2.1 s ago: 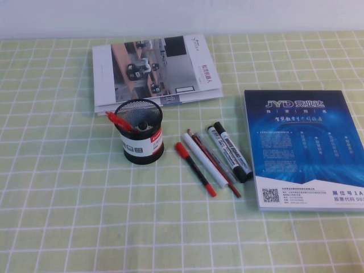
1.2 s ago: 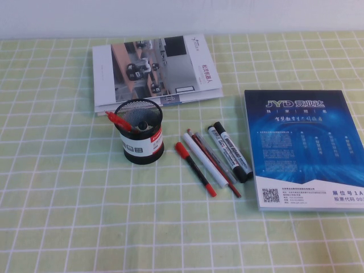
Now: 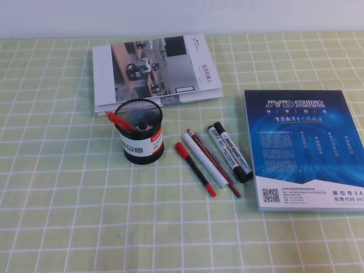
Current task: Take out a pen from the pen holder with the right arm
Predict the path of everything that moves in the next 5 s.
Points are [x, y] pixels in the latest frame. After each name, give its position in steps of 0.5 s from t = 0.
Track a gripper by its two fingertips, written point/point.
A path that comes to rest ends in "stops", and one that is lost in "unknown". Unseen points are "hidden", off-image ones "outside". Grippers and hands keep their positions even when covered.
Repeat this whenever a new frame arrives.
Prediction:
white marker with black cap: [143, 137] [143, 137] [143, 137] [143, 137] [143, 137] [143, 137] [143, 137] [143, 137] [142, 136] [139, 124] [147, 97]
black robot gripper: outside [362, 185]/[357, 159] [261, 145]/[267, 134] [186, 151]/[210, 132] [139, 144]/[164, 123] [125, 133]/[148, 114] [126, 129]/[148, 113] [132, 126]/[148, 114] [140, 125]/[148, 115] [140, 115]/[147, 105] [146, 88]/[154, 79]

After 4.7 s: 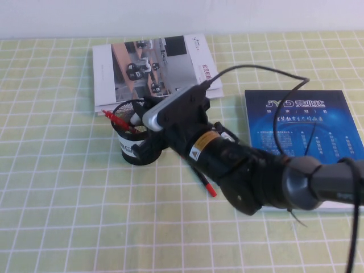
white marker with black cap: [138, 117] [154, 84] [178, 123] [201, 162] [197, 170] [196, 172] [192, 175] [189, 176] stops
black robot gripper: [138, 109]/[146, 99] [152, 75]/[160, 66] [172, 107]/[180, 100] [192, 139]/[201, 135] [181, 145]/[191, 141] [176, 149]/[188, 144] [173, 151]/[188, 144] [179, 144]/[196, 136] [221, 159]/[234, 151] [304, 215]/[296, 191] [356, 247]/[339, 212]

